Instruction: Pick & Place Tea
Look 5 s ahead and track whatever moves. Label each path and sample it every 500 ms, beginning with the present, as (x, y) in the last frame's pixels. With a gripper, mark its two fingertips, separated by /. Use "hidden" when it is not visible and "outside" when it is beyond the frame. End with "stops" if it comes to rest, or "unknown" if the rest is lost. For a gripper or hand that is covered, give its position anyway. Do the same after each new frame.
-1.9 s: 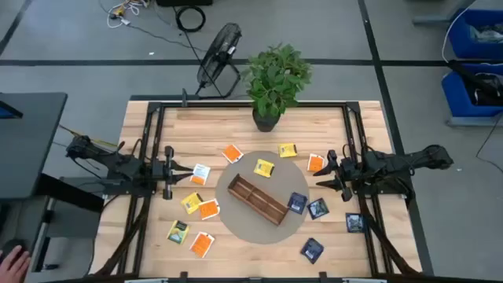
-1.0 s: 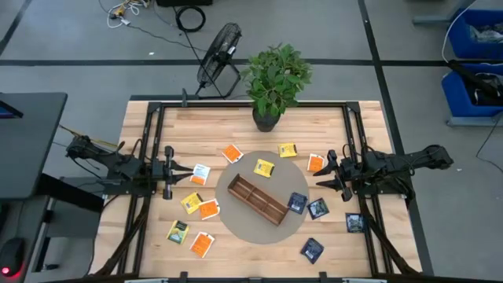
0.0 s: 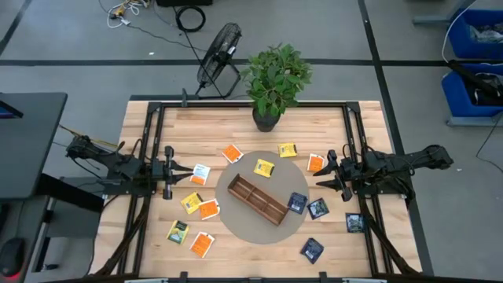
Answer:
robot's right gripper: (316, 184)/(313, 176) (316, 184)/(313, 176) (318, 180)/(315, 171) (315, 161)/(315, 155) (315, 159)/(314, 154) (310, 180)/(311, 175) (318, 193)/(319, 187) (322, 201)/(322, 193) stops

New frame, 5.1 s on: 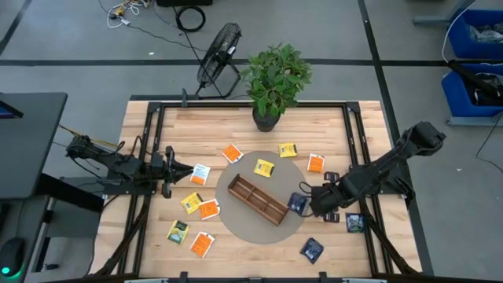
dark blue tea bag: (317, 208) (317, 208) (317, 208) (318, 204) (306, 198) (282, 202) (277, 205) stops
robot's right gripper: (324, 204)/(324, 196) (321, 204)/(322, 194) (321, 205)/(322, 199) (322, 199)/(322, 198) (304, 192)/(304, 192) (284, 191)/(284, 191) (283, 198)/(283, 198) (281, 197)/(281, 197) (279, 200)/(280, 196) (278, 201)/(281, 193) (273, 198)/(276, 189)

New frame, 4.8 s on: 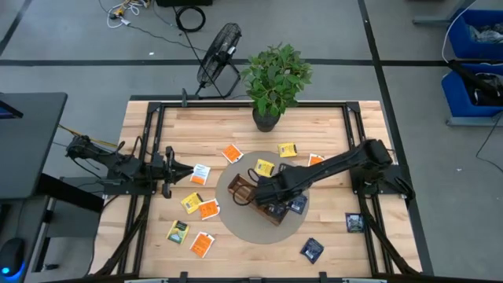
dark blue tea bag: (312, 250) (312, 250) (312, 250) (312, 250) (312, 250) (313, 249) (314, 237) (314, 235) (313, 231) (312, 228) hidden
robot's right gripper: (275, 196)/(278, 187) (277, 208)/(280, 199) (292, 225)/(295, 217) (313, 240)/(316, 235) (315, 249)/(319, 243) (318, 242)/(322, 236) (315, 233)/(318, 226) (315, 231)/(320, 223) (317, 228)/(318, 227) (311, 219)/(311, 219) (290, 196)/(290, 196)

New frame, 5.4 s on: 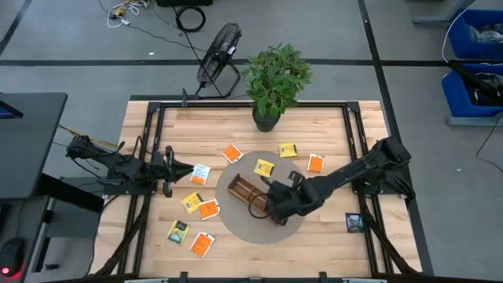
robot's right gripper: (279, 197)/(279, 197) (281, 199)/(282, 198) (280, 201)/(282, 198) (278, 201)/(281, 194) (276, 207)/(279, 199) (277, 206)/(280, 199) (279, 204)/(279, 204) (280, 204)/(280, 204) (281, 201)/(281, 201) (281, 204)/(281, 203) (278, 204)/(282, 195)

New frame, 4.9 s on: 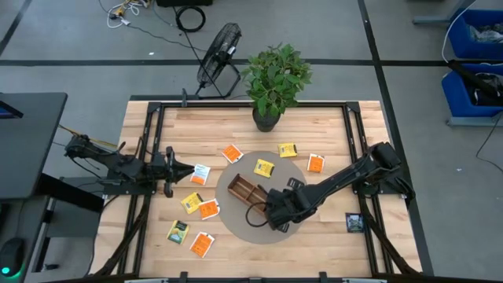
dark blue tea bag: (355, 222) (355, 222) hidden hidden hidden hidden hidden hidden (295, 208) (285, 208) (277, 208)
robot's right gripper: (279, 206)/(282, 199) (292, 207)/(296, 197) (329, 228)/(335, 220) (348, 238)/(356, 229) (351, 236)/(358, 228) (348, 234)/(353, 228) (349, 232)/(349, 231) (330, 234)/(330, 233) (318, 229)/(318, 229) (310, 218)/(310, 218) (291, 207)/(291, 207)

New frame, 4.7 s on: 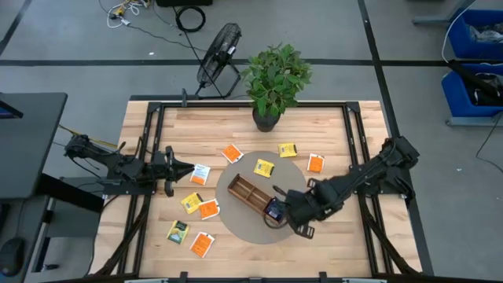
robot's right gripper: (303, 211)/(303, 211) (284, 209)/(284, 209) (282, 208)/(282, 208) (283, 209)/(283, 209) (283, 205)/(283, 205) (283, 203)/(283, 203) (281, 204)/(281, 204) (280, 204)/(281, 201) (272, 205)/(274, 196) (276, 219)/(281, 210) (280, 216)/(286, 208)

